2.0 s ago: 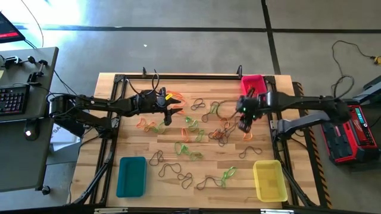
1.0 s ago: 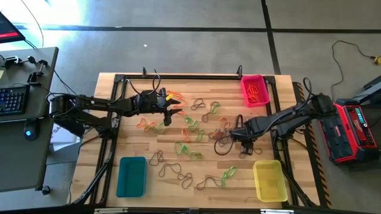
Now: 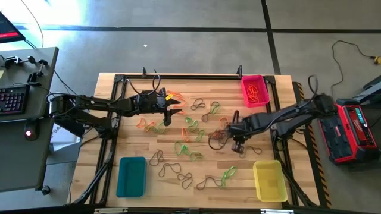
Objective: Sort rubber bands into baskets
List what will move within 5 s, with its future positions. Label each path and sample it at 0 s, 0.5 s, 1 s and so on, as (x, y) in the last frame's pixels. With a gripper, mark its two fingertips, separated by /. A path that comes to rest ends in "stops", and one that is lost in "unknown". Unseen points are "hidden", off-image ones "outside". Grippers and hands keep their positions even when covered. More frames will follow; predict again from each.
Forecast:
orange rubber band: (225, 122) (225, 122) (225, 122) (225, 122) (225, 122) (225, 122) (225, 122) (226, 122) (235, 113) (249, 99) hidden
robot's left gripper: (181, 103)/(182, 110) (181, 103)/(182, 109) (181, 104)/(182, 110) (181, 107)/(182, 112) (181, 107)/(182, 112) (181, 108)/(182, 112) (180, 108)/(181, 113) (180, 108)/(181, 113) (179, 111)/(180, 115) stops
robot's right gripper: (235, 139)/(235, 139) (236, 107)/(236, 107) (250, 89)/(250, 89) (253, 94)/(254, 94) (249, 92)/(255, 90) (227, 112)/(231, 107) (226, 119)/(229, 116) (226, 118)/(227, 118) (243, 98)/(243, 98) (256, 88)/(256, 88) (253, 92)/(257, 89)

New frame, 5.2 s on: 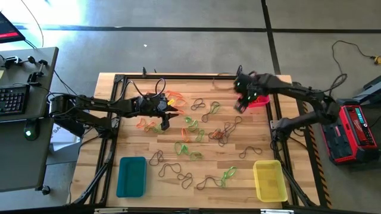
robot's right gripper: (239, 105)/(242, 101) (218, 134)/(219, 129) (215, 135)/(215, 132) (216, 134)/(216, 131) (216, 135)/(215, 133) (214, 134)/(214, 134) (208, 132)/(208, 132) (201, 130)/(201, 129) (205, 131)/(207, 127) (202, 125)/(205, 122) (203, 121)/(204, 120)

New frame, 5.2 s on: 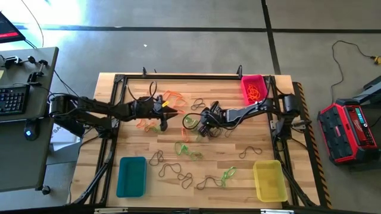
orange rubber band: hidden (202, 128) hidden hidden hidden hidden hidden hidden (246, 102) (250, 97) (252, 95)
robot's right gripper: (203, 122)/(203, 121) (201, 115)/(201, 115) (201, 124)/(203, 121) (200, 120)/(200, 119) (199, 117)/(199, 117) (200, 122)/(202, 119) (200, 119)/(200, 119) (208, 111)/(208, 111) (251, 91)/(251, 91) (256, 83)/(256, 83) (254, 86)/(255, 85)

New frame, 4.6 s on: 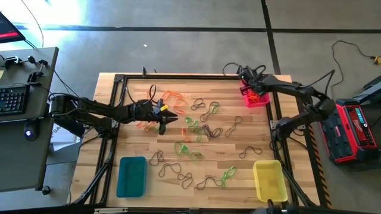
orange rubber band: hidden hidden hidden hidden hidden hidden hidden (174, 111) (180, 112) (182, 115) (183, 117)
robot's left gripper: (178, 116)/(178, 119) (175, 111)/(176, 114) (166, 105)/(166, 107) (164, 103)/(166, 108) (164, 102)/(166, 107) (165, 104)/(165, 104) (172, 102)/(172, 102) (177, 107)/(177, 107) (181, 108)/(181, 108) (182, 112)/(182, 112) (183, 115)/(183, 115)
robot's right gripper: (256, 83)/(256, 83) (254, 86)/(256, 84) (247, 85)/(254, 82) (230, 95)/(236, 90) (230, 96)/(235, 91) (228, 99)/(232, 95) (225, 108)/(226, 108) (221, 111)/(222, 110) (202, 122)/(203, 119) (180, 121)/(183, 116) (179, 120)/(180, 117)

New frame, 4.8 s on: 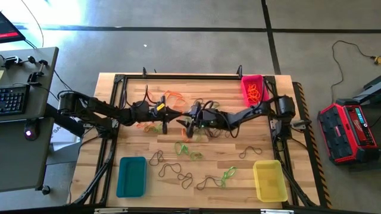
orange rubber band: (183, 117) (183, 118) (187, 118) hidden hidden hidden (253, 95) (253, 94) hidden (253, 93) (253, 93)
robot's left gripper: (183, 114)/(183, 114) (183, 116)/(183, 118) (182, 112)/(182, 117) (181, 112)/(182, 116) (181, 112)/(182, 116) (181, 112)/(182, 116) (181, 111)/(182, 116) (177, 108)/(179, 112) (169, 98)/(172, 102) (174, 93)/(176, 98) (173, 92)/(174, 97)
robot's right gripper: (177, 121)/(179, 115) (180, 117)/(181, 117) (201, 107)/(201, 107) (246, 91)/(246, 91) (255, 91)/(255, 91) (254, 94)/(254, 94) (252, 93)/(255, 92) (252, 87)/(257, 85) (232, 94)/(236, 92) (222, 103)/(225, 100) (222, 103)/(225, 100)

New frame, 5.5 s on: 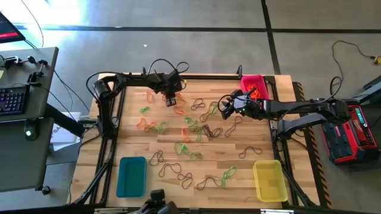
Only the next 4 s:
orange rubber band: (172, 96) (172, 96) (175, 100) (186, 111) (193, 113) (202, 114) (236, 104) (251, 98) hidden
robot's left gripper: (171, 91)/(172, 94) (175, 90)/(175, 90) (185, 100)/(185, 100) (192, 110)/(192, 110) (193, 114)/(193, 114) (192, 115)/(191, 119) (195, 117)/(195, 122) (196, 118)/(195, 123) (200, 116)/(199, 120)
robot's right gripper: (222, 102)/(226, 99) (222, 103)/(226, 100) (209, 109)/(212, 106) (195, 115)/(199, 109) (197, 113)/(198, 113) (202, 112)/(202, 112) (238, 93)/(238, 93) (256, 92)/(256, 92) (257, 96)/(260, 95)

